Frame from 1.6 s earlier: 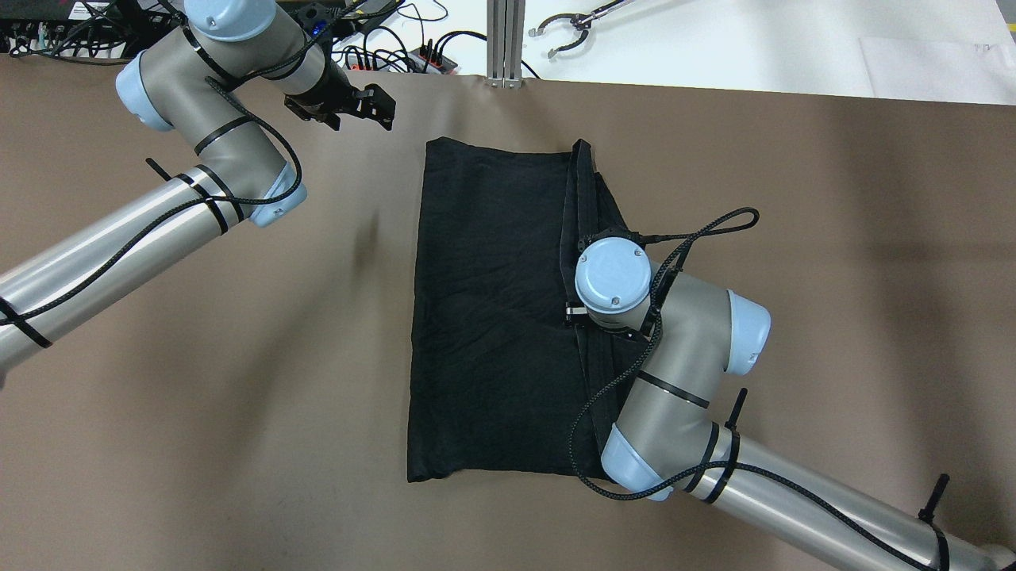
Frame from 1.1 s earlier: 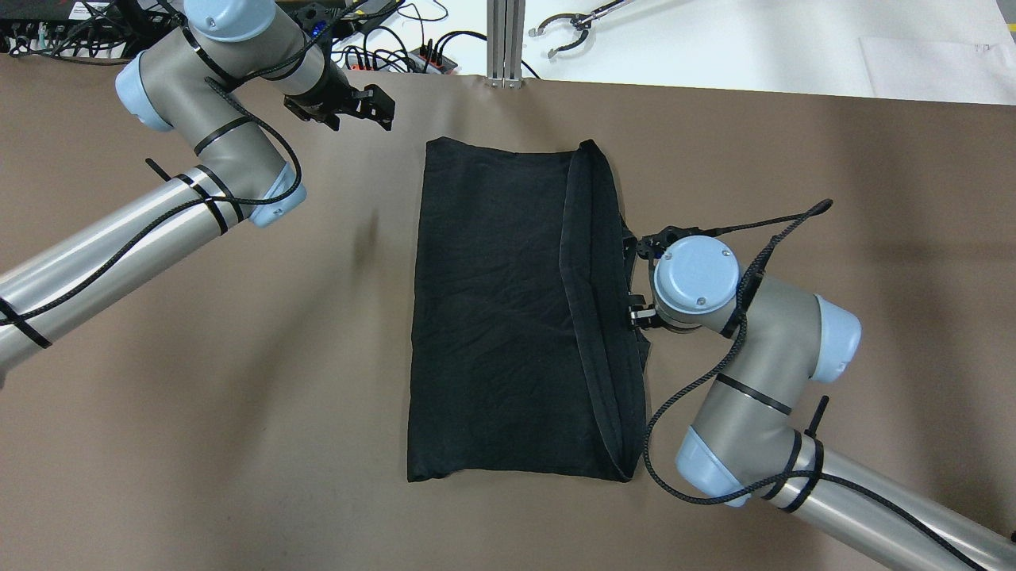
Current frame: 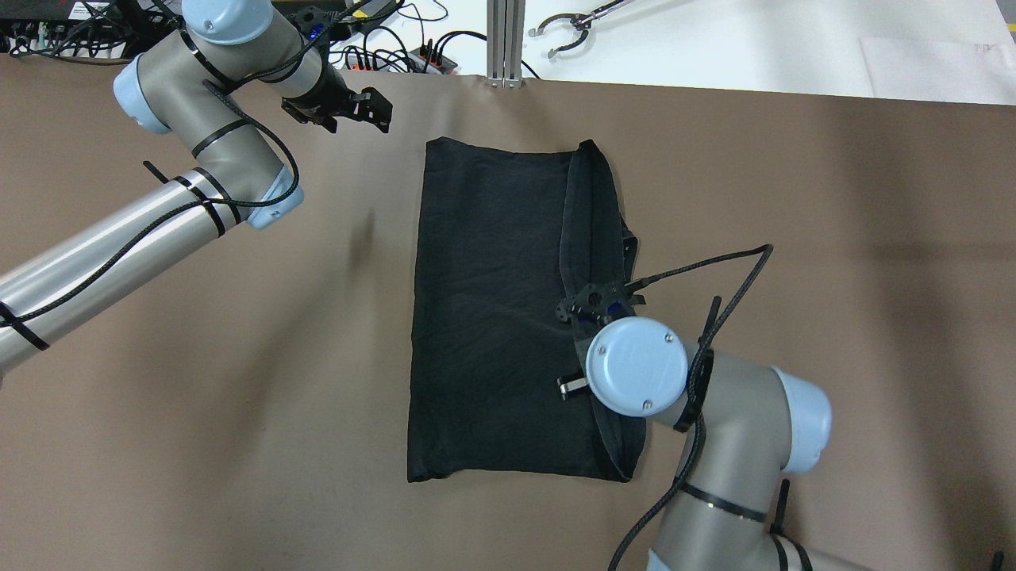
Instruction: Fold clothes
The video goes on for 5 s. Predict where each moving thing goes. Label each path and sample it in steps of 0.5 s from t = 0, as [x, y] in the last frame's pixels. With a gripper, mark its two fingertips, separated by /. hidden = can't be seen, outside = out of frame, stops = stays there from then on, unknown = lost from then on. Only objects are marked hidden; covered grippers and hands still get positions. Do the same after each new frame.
black t-shirt: [522, 312] [522, 312] [522, 312] [522, 312] [522, 312] [522, 312] [529, 318] [538, 327] stops
robot's left gripper: [338, 129]/[386, 129] [333, 133]/[381, 134] [327, 138]/[375, 138] [328, 142]/[375, 142] [329, 142]/[377, 142] [331, 144]/[379, 145] stops
robot's right gripper: [579, 385]/[635, 366] [566, 442]/[619, 418] [582, 458]/[622, 431] [597, 453]/[621, 436] [604, 449]/[618, 439] [616, 427]/[617, 427] [667, 438]/[667, 438] [659, 471]/[664, 470] [621, 423]/[662, 407] [616, 374]/[653, 357] [610, 370]/[646, 353]

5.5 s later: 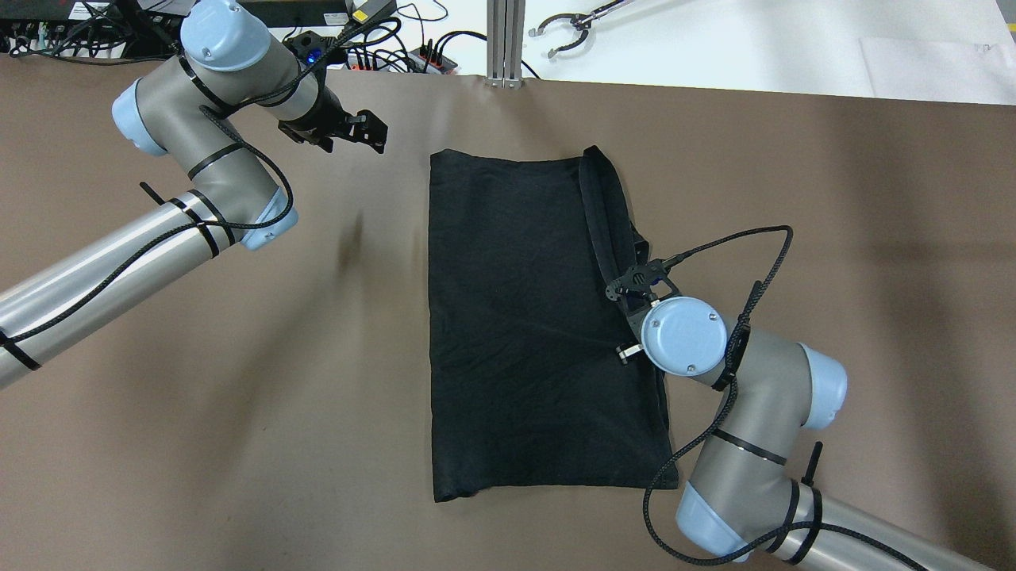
robot's left gripper: [334, 148]/[381, 149] [334, 147]/[381, 148] [335, 148]/[382, 148] [337, 147]/[384, 148] [341, 152]/[389, 152] [341, 152]/[389, 153] [342, 153]/[389, 153] [353, 187]/[400, 185] [390, 276]/[438, 269] [414, 317]/[455, 312] [434, 327]/[449, 326]
robot's right gripper: [641, 343]/[676, 326] [674, 338]/[707, 320] [630, 291]/[666, 274] [584, 259]/[629, 241] [592, 253]/[639, 235] [616, 243]/[663, 224] [676, 229]/[723, 208] [658, 220]/[706, 206] [643, 214]/[694, 205] stops

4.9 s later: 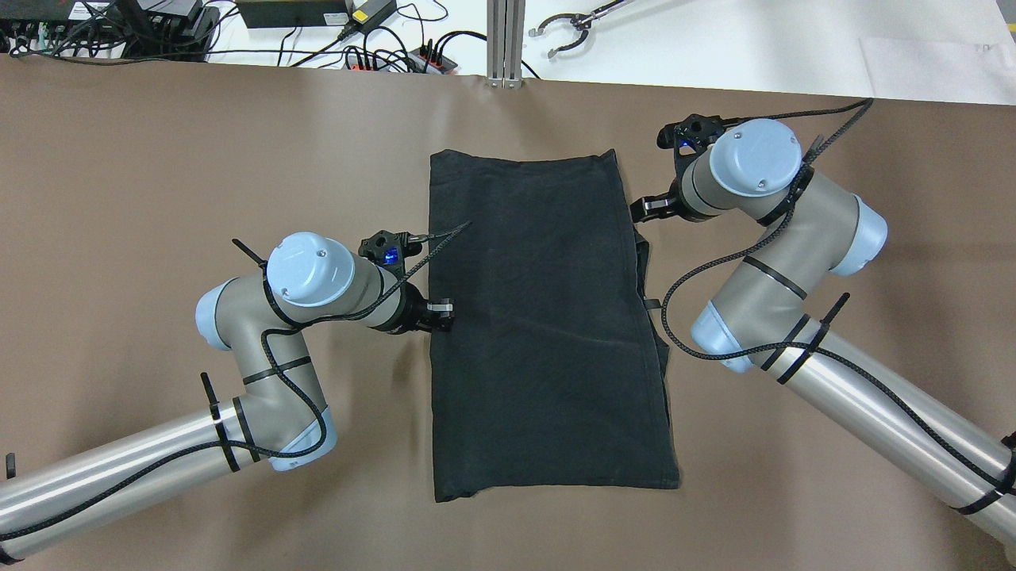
black t-shirt: [541, 328] [539, 328] [513, 329] [501, 330] stops
robot's left gripper: [434, 327]/[449, 326] [437, 324]/[438, 324] [408, 316]/[409, 316] [390, 311]/[391, 311] [372, 310]/[399, 309] [341, 320]/[389, 310] [330, 396]/[374, 370] [345, 447]/[383, 410] [335, 474]/[375, 438] [340, 486]/[380, 451] [350, 478]/[381, 453]
robot's right gripper: [645, 216]/[697, 207] [646, 217]/[697, 208] [645, 221]/[696, 211] [643, 223]/[694, 213] [638, 227]/[690, 217] [584, 282]/[636, 291] [540, 352]/[583, 386] [550, 376]/[584, 419] [557, 370]/[593, 410] [563, 365]/[606, 400] [565, 365]/[608, 399]

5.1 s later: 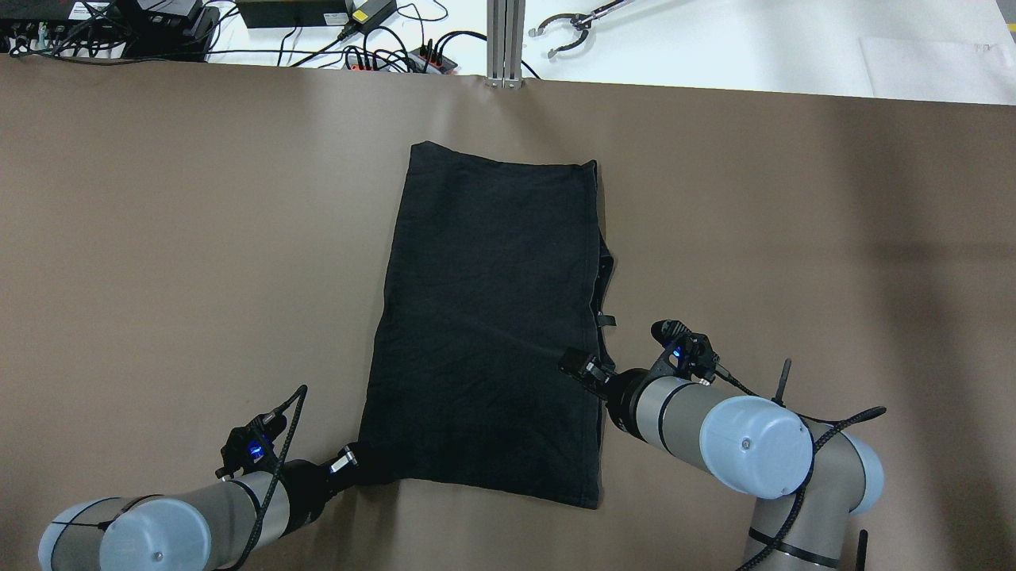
black t-shirt: [494, 330] [494, 330] [494, 330] [494, 330] [494, 330] [494, 330] [494, 330] [495, 331] [496, 331] [503, 382] [517, 392]
robot's left gripper: [354, 476]/[380, 454] [365, 465]/[376, 456] [372, 460]/[373, 459] [373, 456]/[375, 455] [375, 454]/[376, 453] [376, 453]/[377, 452] [376, 454]/[378, 453] [382, 451]/[383, 451] [392, 449]/[393, 449] [384, 480]/[385, 479] [372, 439]/[373, 437]
robot's right gripper: [565, 365]/[608, 399] [570, 367]/[614, 400] [584, 373]/[628, 404] [581, 365]/[620, 394] [578, 375]/[613, 401] [573, 387]/[602, 412] [573, 398]/[588, 411] [578, 400]/[580, 402] [574, 399]/[577, 401] [581, 463]/[584, 465] [588, 487]/[591, 488]

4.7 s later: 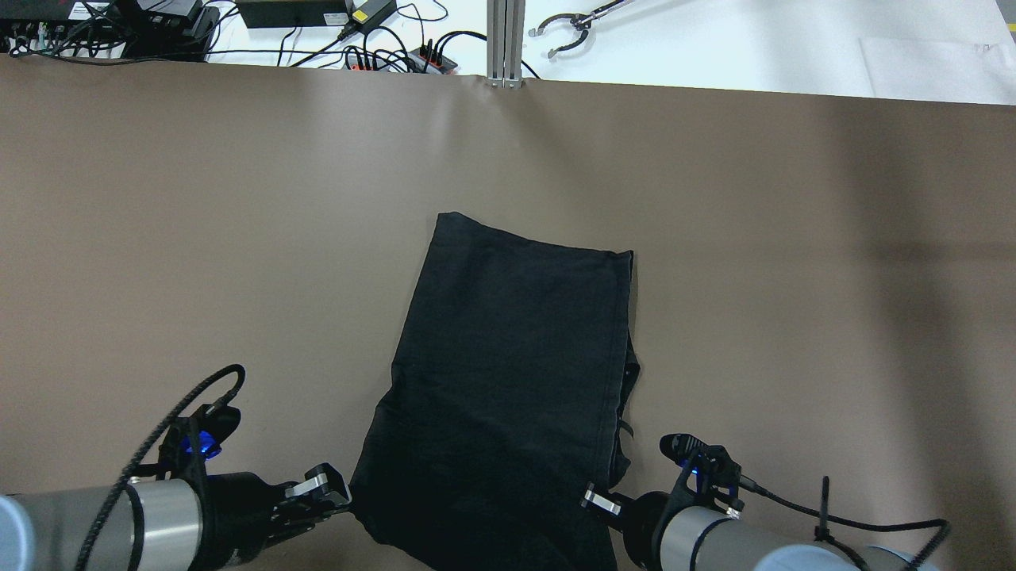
black t-shirt: [506, 411] [522, 382] [523, 337] [518, 323] [519, 307] [522, 306] stops
reacher grabber tool: [581, 22] [581, 22] [581, 22] [581, 22] [581, 22] [581, 22] [581, 22] [581, 22] [585, 21] [597, 16] [609, 11]
robot's left gripper: [365, 494]/[366, 493] [390, 381]/[391, 379] [419, 265]/[421, 264] [450, 204]/[452, 203] [463, 168]/[477, 160] [451, 151]/[500, 122] [448, 151]/[498, 121] [445, 153]/[494, 124] [433, 162]/[482, 132] [429, 166]/[478, 137] [427, 183]/[476, 156]
robot's right gripper: [587, 497]/[591, 499] [588, 453]/[591, 455] [616, 367]/[619, 368] [611, 334]/[614, 336] [607, 298]/[619, 303] [588, 254]/[640, 275] [543, 291]/[592, 315] [555, 327]/[563, 330] [583, 279]/[583, 280] [629, 212]/[630, 213] [637, 197]/[650, 201]

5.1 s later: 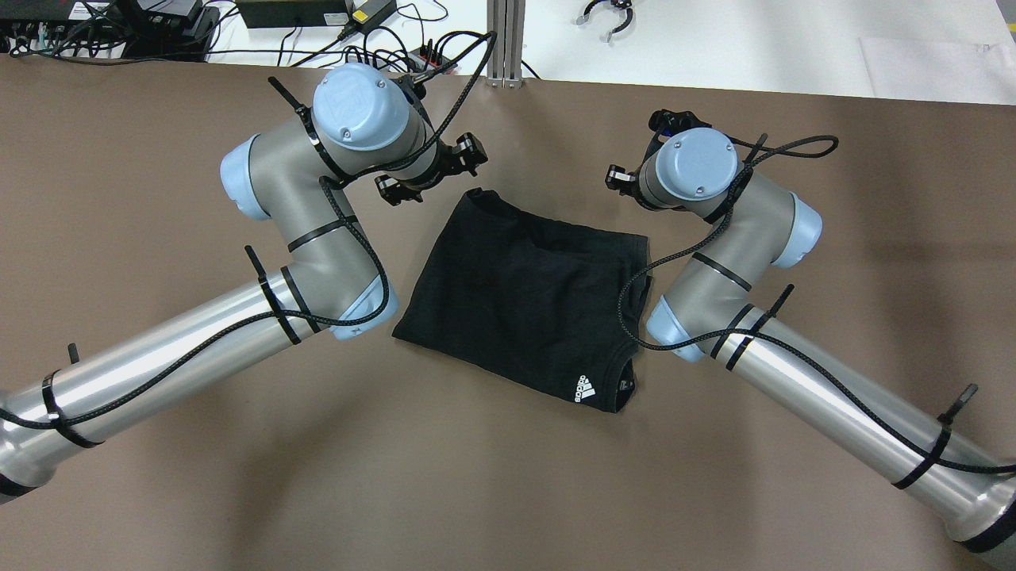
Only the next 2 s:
robot's left gripper: [422, 195]/[471, 172] [331, 200]/[380, 187] [117, 139]/[175, 142] outside outside
robot's right gripper: [627, 191]/[652, 200] [677, 200]/[729, 203] [875, 195]/[938, 178] outside outside

